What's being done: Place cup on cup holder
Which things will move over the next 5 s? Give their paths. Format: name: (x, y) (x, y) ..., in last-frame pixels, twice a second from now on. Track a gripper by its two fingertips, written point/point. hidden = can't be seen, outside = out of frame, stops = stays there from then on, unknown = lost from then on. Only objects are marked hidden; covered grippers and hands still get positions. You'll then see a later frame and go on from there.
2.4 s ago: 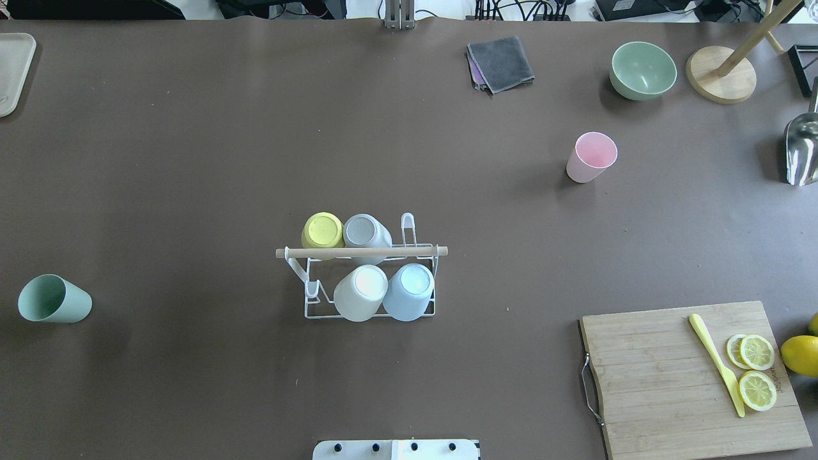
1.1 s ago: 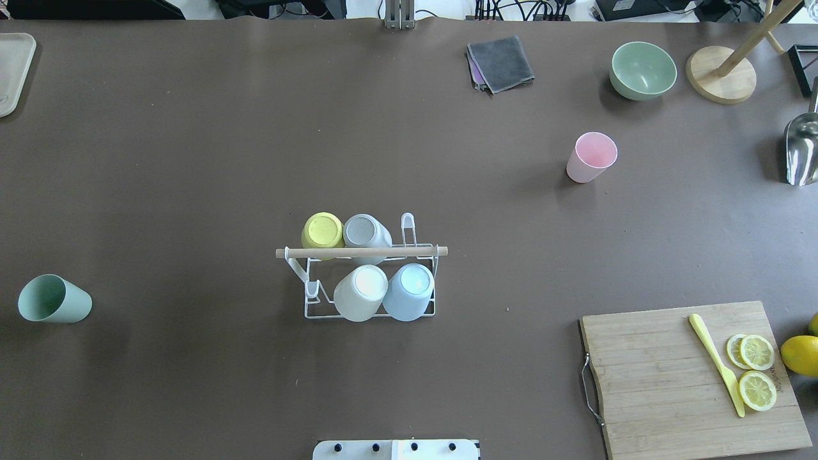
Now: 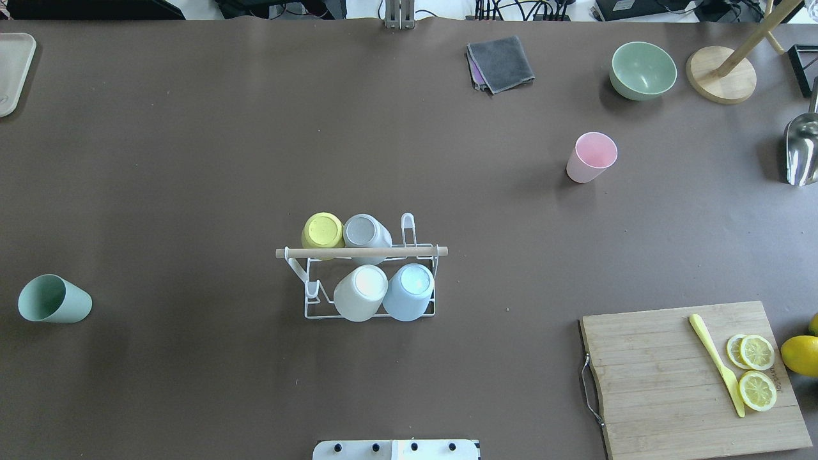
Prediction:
robot's left gripper: outside outside outside outside outside/(31, 197) (0, 192)/(51, 205) (8, 186)/(53, 208) (18, 173)/(59, 198) (22, 178)/(64, 202) (38, 179)/(79, 203) (58, 194)/(96, 218)
robot's right gripper: outside outside outside outside (799, 164)/outside (692, 162)/(744, 159) (646, 151)/(697, 144) (602, 101)/(651, 93) (578, 78)/(624, 67) (571, 73)/(615, 61) (563, 93)/(603, 80)

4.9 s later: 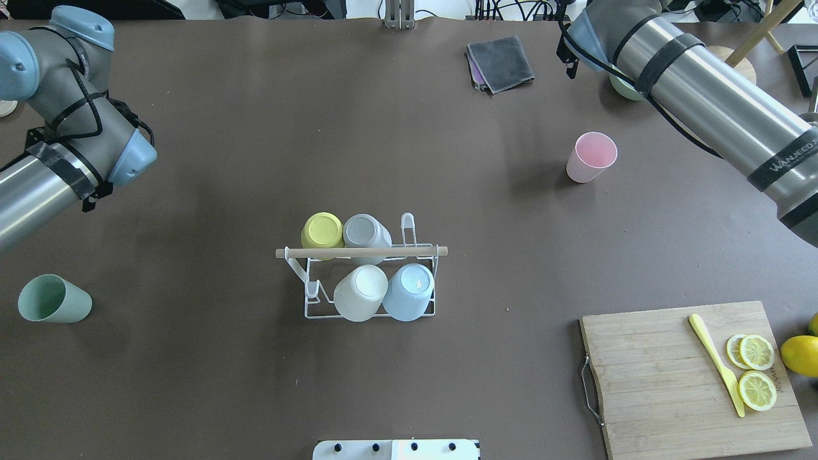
robot's left gripper: (53, 189)/(91, 213) (66, 207)/(103, 230) (65, 231)/(101, 256) (53, 241)/(88, 268) (53, 253)/(86, 280) (51, 257)/(79, 284) (41, 266)/(69, 294) (33, 273)/(61, 302) (35, 279)/(63, 307) (35, 287)/(64, 315) (28, 297)/(57, 325)
robot's right gripper: (568, 84)/(609, 72) (555, 105)/(594, 92) (558, 116)/(597, 100) (558, 131)/(596, 114) (560, 150)/(597, 132) (565, 157)/(600, 139) (563, 167)/(597, 147) (563, 172)/(597, 152) (567, 174)/(600, 154) (573, 173)/(597, 157) (573, 144)/(598, 129)

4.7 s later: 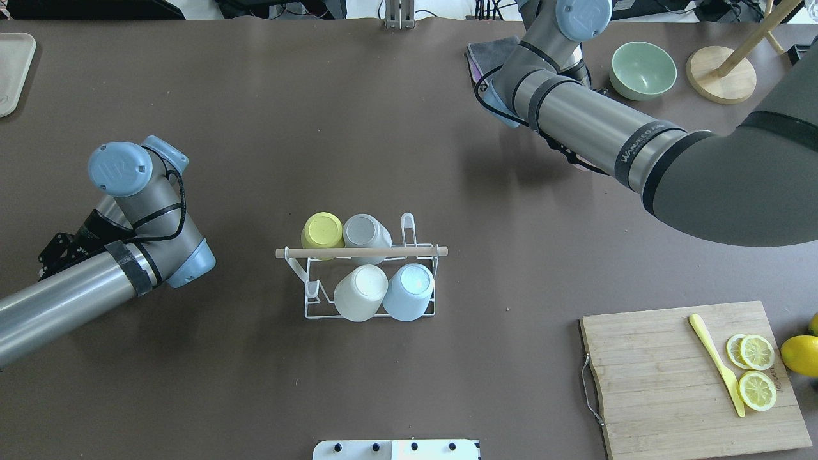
green cup: hidden hidden hidden (59, 247) hidden (133, 134) (157, 131) (167, 146) (191, 169) (230, 199) (273, 232)
pink cup: hidden hidden (586, 76) (587, 50) (580, 52) (569, 62) (535, 75) (497, 62) (489, 51) (481, 61) (474, 80)
robot's left gripper: (35, 291)/(63, 319) (22, 299)/(52, 328) (19, 301)/(46, 326) (16, 275)/(39, 298) (45, 195)/(63, 221) (97, 139)/(109, 172) (145, 115)/(156, 155) (158, 128)/(170, 173) (190, 157)/(201, 205) (228, 188)/(238, 236) (268, 216)/(277, 263)
robot's right gripper: (574, 165)/(598, 149) (567, 123)/(593, 108) (566, 73)/(593, 59) (566, 65)/(593, 51) (558, 63)/(587, 49) (540, 73)/(567, 57) (506, 78)/(531, 60) (467, 64)/(491, 44) (462, 50)/(486, 30) (460, 57)/(483, 41) (452, 70)/(473, 57)

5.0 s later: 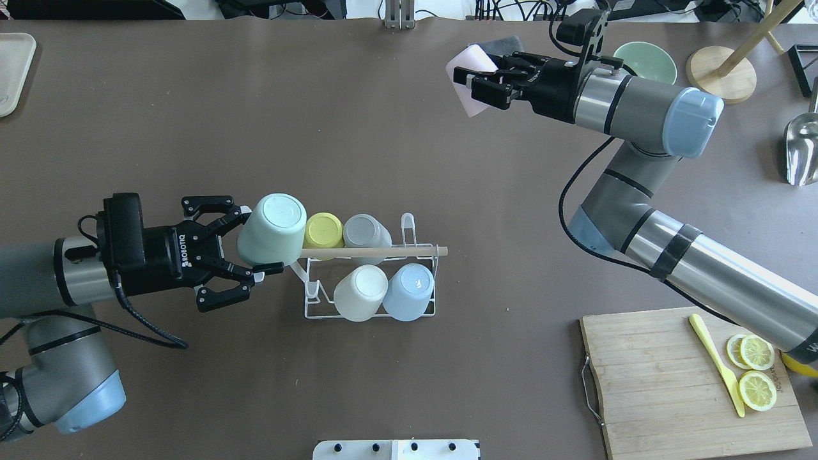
green cup: (272, 231) (293, 257) (303, 271) (306, 277) (310, 285) (316, 295) stops
pink cup: (474, 79) (445, 110) (423, 147) (411, 165) (401, 173) (391, 176) (388, 190) (392, 201) (393, 204) (398, 204) (403, 204)
robot's left gripper: (267, 215)/(276, 262) (289, 243)/(295, 289) (301, 256)/(306, 303) (304, 262)/(308, 312) (300, 259)/(305, 316) (296, 255)/(300, 317) (221, 183)/(236, 244) (102, 113)/(133, 153) outside/(20, 138) outside outside
robot's right gripper: (452, 70)/(473, 57) (427, 96)/(448, 84) (399, 144)/(418, 124) (388, 173)/(404, 146) (378, 175)/(394, 148) (367, 177)/(384, 151) (365, 194)/(381, 166) (370, 206)/(384, 177) (370, 212)/(385, 182) (375, 210)/(389, 180) (380, 211)/(394, 181)

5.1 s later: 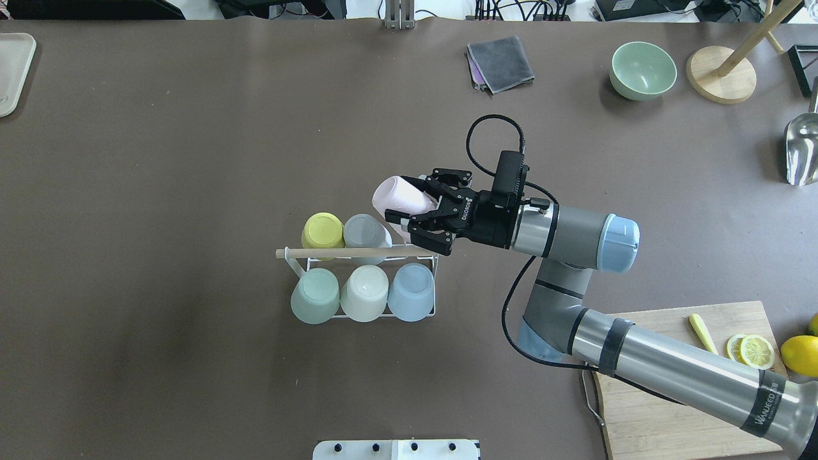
pink cup: (404, 204) (406, 225) stops
robot's right gripper: (382, 211)/(395, 181) (392, 217)/(411, 175) (409, 194)/(428, 152) (463, 115)/(493, 83) (513, 110)/(553, 85) (559, 131)/(607, 114) (636, 147)/(693, 135) (769, 171)/outside outside outside outside

